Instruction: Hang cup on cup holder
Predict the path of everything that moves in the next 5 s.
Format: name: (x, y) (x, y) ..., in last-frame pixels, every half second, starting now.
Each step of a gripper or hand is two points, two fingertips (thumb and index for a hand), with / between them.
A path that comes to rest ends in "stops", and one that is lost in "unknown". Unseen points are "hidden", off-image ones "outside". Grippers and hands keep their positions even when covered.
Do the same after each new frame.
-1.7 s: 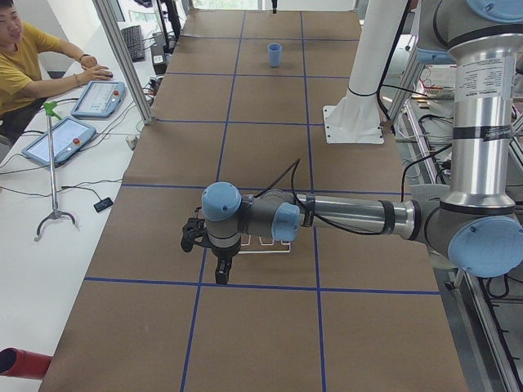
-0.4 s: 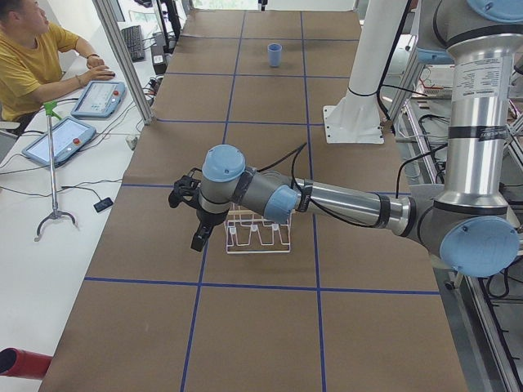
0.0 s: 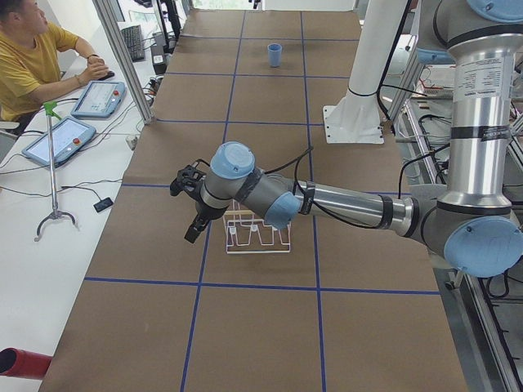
light blue cup: (275, 55) (275, 55) (275, 55) (275, 55) (275, 55) (275, 55) (269, 49) (261, 43) (254, 36) hidden hidden
human hand on the left: (104, 65)/(109, 70) (96, 61)/(103, 66) (89, 57)/(97, 61) (86, 57)/(94, 61) (86, 58)/(93, 63) (85, 60)/(93, 65) stops
human hand on the right: (94, 64)/(102, 66) (88, 61)/(96, 64) (83, 58)/(90, 63) stops
robot's left gripper: (191, 238)/(208, 215) (187, 230)/(204, 208) (187, 230)/(204, 207) (187, 231)/(204, 209) (187, 231)/(205, 209) (187, 232)/(205, 209) (186, 227)/(204, 205) (182, 190)/(198, 166) (200, 134)/(210, 109) (231, 92)/(237, 66) (252, 68)/(254, 40)
robot's right gripper: (251, 6)/(246, 0) (252, 15)/(246, 10) (260, 34)/(255, 28) (269, 41)/(264, 34) (271, 46)/(267, 41) (270, 45)/(269, 44) (266, 42)/(265, 41) (252, 40)/(252, 40) (249, 30)/(249, 30) (257, 20)/(257, 21) (270, 20)/(270, 21)

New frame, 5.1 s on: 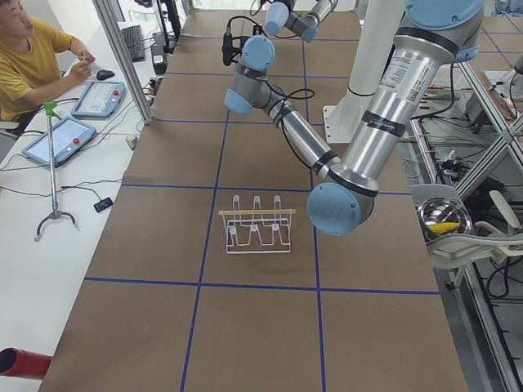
robot's left gripper: (254, 66)/(256, 38) (261, 62)/(263, 35) (264, 62)/(266, 35) (273, 58)/(274, 31) (276, 51)/(276, 24) (278, 45)/(276, 18) (280, 44)/(279, 18) (281, 42)/(279, 16) (282, 42)/(280, 16) (283, 40)/(281, 17) (281, 37)/(279, 18)
robot's right gripper: (271, 20)/(270, 21) (267, 26)/(266, 27) (265, 27)/(264, 28) (269, 24)/(269, 25) (276, 22)/(275, 23) (278, 24)/(277, 25) (278, 24)/(277, 25) (277, 24)/(277, 25) (276, 26)/(275, 27) stops

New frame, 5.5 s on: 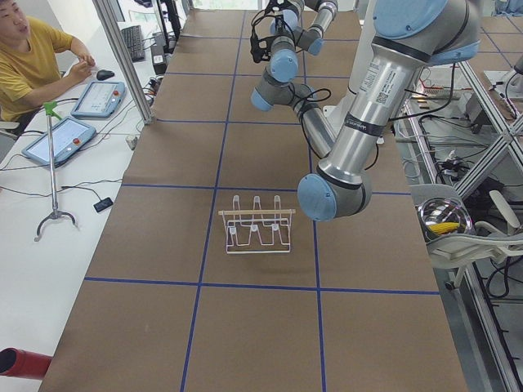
light blue cup: hidden hidden hidden hidden hidden hidden hidden hidden (215, 120) (214, 138) (213, 163)
robot's left gripper: (280, 38)/(279, 18) (281, 37)/(280, 18) (282, 36)/(280, 17) (280, 36)/(279, 17) (275, 40)/(275, 21) (261, 53)/(262, 33) (241, 66)/(243, 46) (220, 80)/(224, 60) (211, 113)/(218, 94) (208, 145)/(216, 127) (207, 169)/(215, 152)
robot's right gripper: (278, 26)/(277, 28) (282, 19)/(273, 34) (276, 20)/(266, 38) (250, 30)/(244, 41) (230, 29)/(228, 31) (232, 20)/(229, 15) (240, 12)/(237, 5) (248, 6)/outside stops

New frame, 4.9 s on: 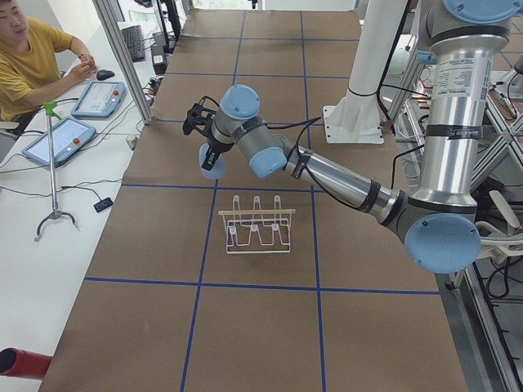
light blue cup: (212, 162) (219, 169) (226, 176) (232, 183) (235, 185) (236, 188) (235, 193) (233, 199) (228, 203) (230, 205) (231, 207)
robot's left gripper: (206, 166)/(215, 149) (212, 177)/(221, 162) (221, 181)/(230, 166) (227, 186)/(235, 171) (227, 188)/(235, 173) (230, 190)/(238, 175) (230, 195)/(238, 180) (226, 199)/(234, 185) (219, 204)/(227, 189) (219, 205)/(229, 187) (215, 196)/(226, 177)

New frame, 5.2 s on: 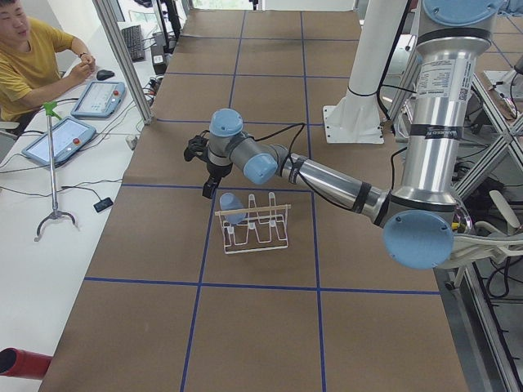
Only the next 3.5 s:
robot's left gripper: (209, 197)/(222, 178) (197, 227)/(213, 206) (225, 272)/(236, 246) (236, 284)/(245, 256) (235, 283)/(245, 256) (242, 285)/(250, 257) (246, 282)/(253, 254) (245, 281)/(253, 253)

